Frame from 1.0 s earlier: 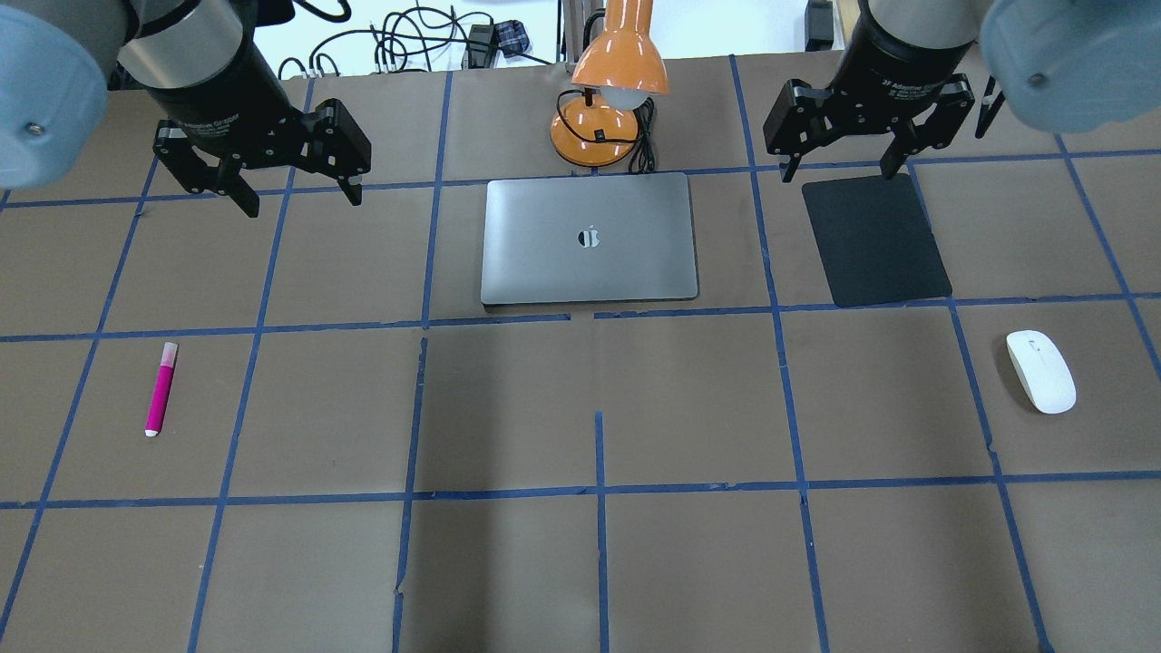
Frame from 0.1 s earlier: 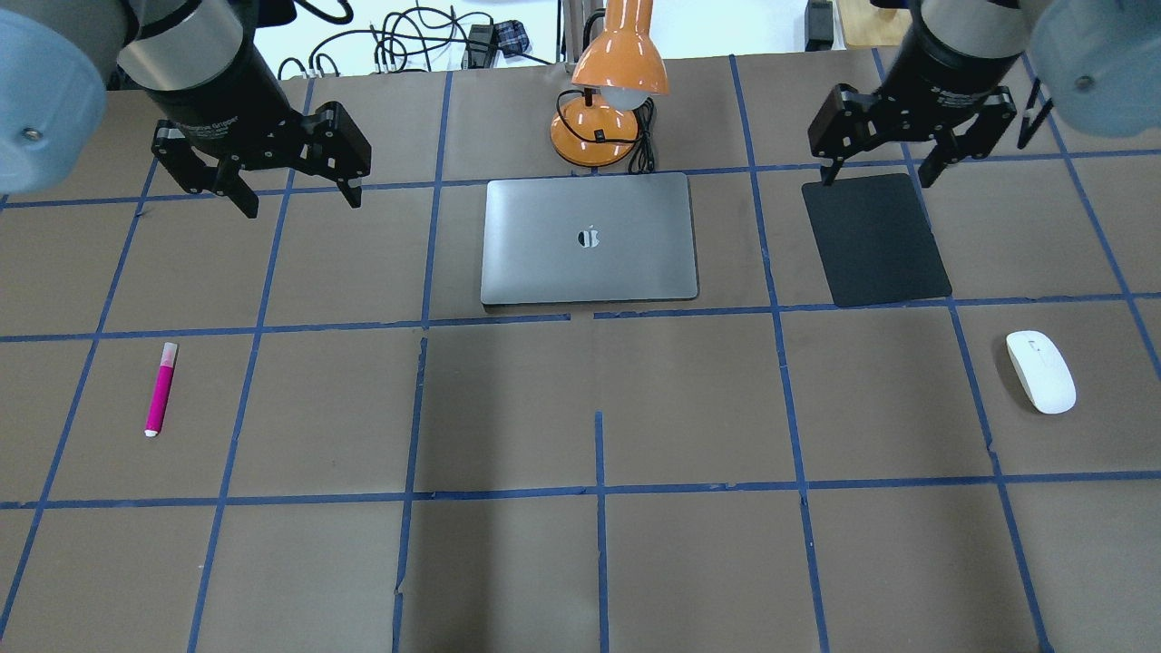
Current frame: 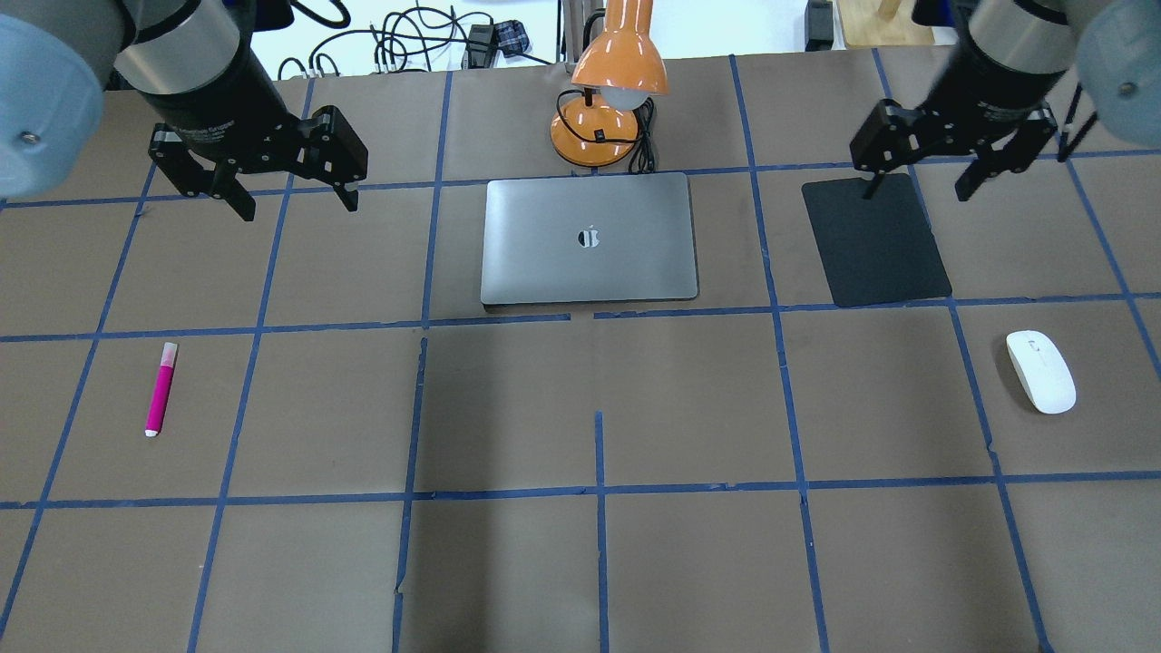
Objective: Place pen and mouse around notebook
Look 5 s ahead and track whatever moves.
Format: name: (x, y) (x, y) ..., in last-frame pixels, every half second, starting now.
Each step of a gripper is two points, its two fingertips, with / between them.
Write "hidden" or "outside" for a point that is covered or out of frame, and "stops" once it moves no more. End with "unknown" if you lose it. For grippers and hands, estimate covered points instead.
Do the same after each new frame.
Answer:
pink pen: (161, 390) (161, 390) (161, 390) (161, 390) (161, 391) (167, 391) (254, 370) (419, 355) (513, 383) (572, 397) (597, 398)
white computer mouse: (1041, 372) (1041, 372) (1041, 372) (1041, 372) (1048, 371) (1052, 358) (993, 280) (900, 224) (883, 233) stops
robot's left gripper: (252, 215)/(347, 205) (169, 257)/(255, 252) (119, 332)/(189, 333) (125, 369)/(186, 370) (141, 372)/(183, 373) (163, 377)/(174, 377) (234, 350)/(245, 346) (404, 348)/(412, 339) (522, 391)/(527, 380) (571, 401)/(574, 390) (572, 402)/(576, 385)
robot's right gripper: (868, 192)/(956, 193) (1009, 279)/(1087, 272) (1025, 360)/(1092, 347) (1015, 379)/(1078, 368) (1016, 378)/(1073, 370) (1036, 371)/(1081, 366) (976, 280)/(1022, 276) (877, 232)/(919, 232) (858, 239)/(901, 240) (871, 199)/(938, 200) (873, 179)/(959, 178)

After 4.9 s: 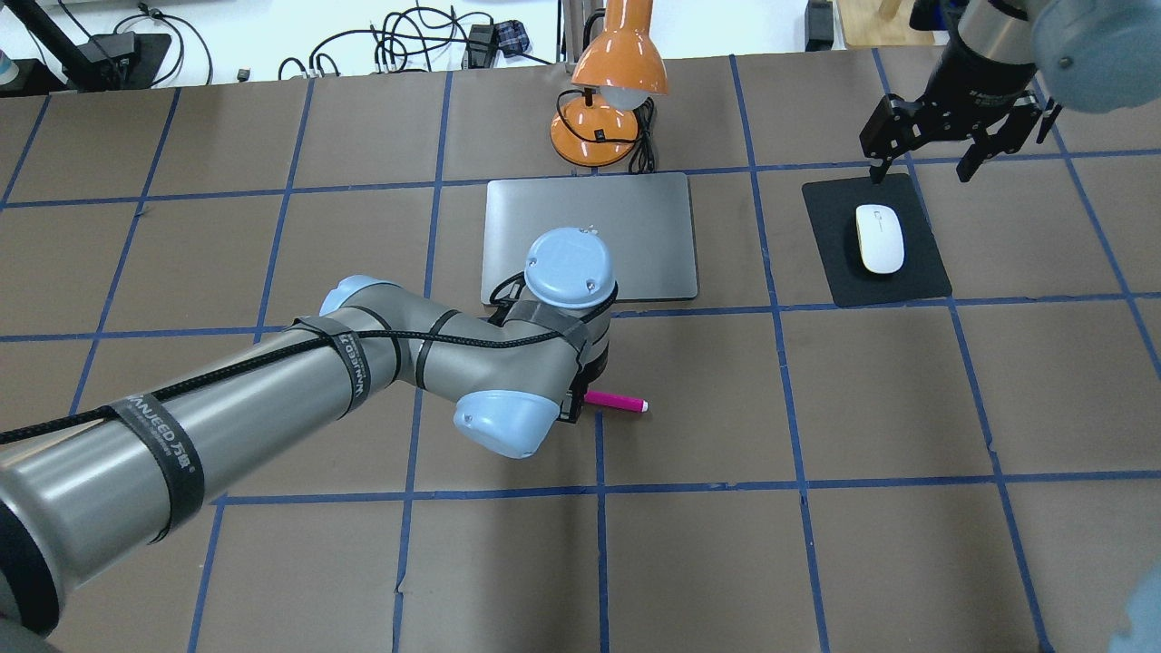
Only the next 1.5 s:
robot's left gripper: (575, 400)/(577, 389) (551, 403)/(574, 355) (449, 354)/(515, 311) (300, 305)/(391, 290)
robot's right gripper: (877, 178)/(957, 176) (868, 204)/(967, 203) (851, 189)/(950, 187) (819, 186)/(918, 184)

